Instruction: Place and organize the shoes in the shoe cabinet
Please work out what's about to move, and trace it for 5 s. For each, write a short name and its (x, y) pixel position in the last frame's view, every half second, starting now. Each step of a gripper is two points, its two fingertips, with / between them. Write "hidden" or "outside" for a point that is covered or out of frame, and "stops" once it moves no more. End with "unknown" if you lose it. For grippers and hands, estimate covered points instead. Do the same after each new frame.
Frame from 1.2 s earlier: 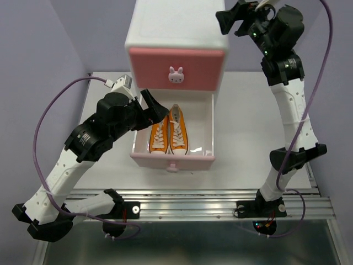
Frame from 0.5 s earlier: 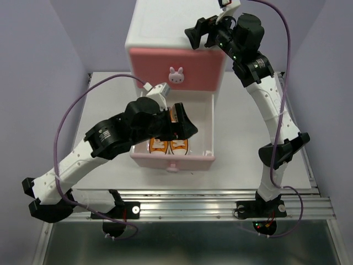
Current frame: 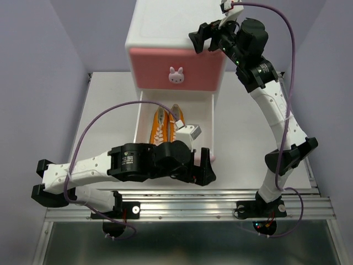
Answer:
light pink lower drawer: (173, 131) (173, 131) (173, 131) (176, 130) (178, 128) (177, 127) (179, 126) (180, 126) (179, 125) (178, 122) (179, 117)
orange sneaker: (159, 131) (159, 131) (159, 131) (160, 129) (162, 127) (161, 127) (162, 126) (163, 125) (163, 125) (162, 123) (162, 118)
orange sneaker: (178, 130) (178, 130) (178, 130) (179, 128) (180, 127) (179, 126) (180, 125) (181, 124) (181, 124) (181, 122) (181, 117)
robot's left gripper: (194, 171)/(215, 177) (180, 196)/(202, 198) (162, 197)/(182, 189) (165, 173)/(183, 164) (168, 166)/(183, 159) (167, 161)/(179, 157) (169, 155)/(178, 153) (171, 155)/(178, 153) (166, 156)/(183, 154) (168, 153)/(182, 152) (169, 153)/(182, 151)

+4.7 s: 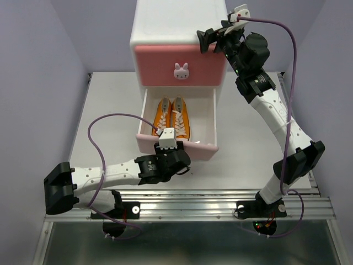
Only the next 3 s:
light pink lower drawer: (178, 121) (179, 115) (179, 103) (179, 91) (179, 88) stops
orange sneaker: (162, 121) (163, 116) (163, 102) hidden hidden hidden hidden
orange sneaker: (180, 121) (181, 115) (181, 101) hidden hidden hidden hidden
robot's left gripper: (168, 153)/(182, 152) (172, 148)/(185, 142) (169, 131)/(178, 123) (173, 108)/(181, 100) (158, 107)/(173, 96) (105, 98)/(121, 81) (93, 105)/(107, 88)
robot's right gripper: (196, 35)/(218, 26) (196, 35)/(218, 26) (195, 34)/(218, 26) (195, 34)/(217, 26) (195, 29)/(217, 23) (214, 10)/(235, 15) (253, 56)/(273, 65)

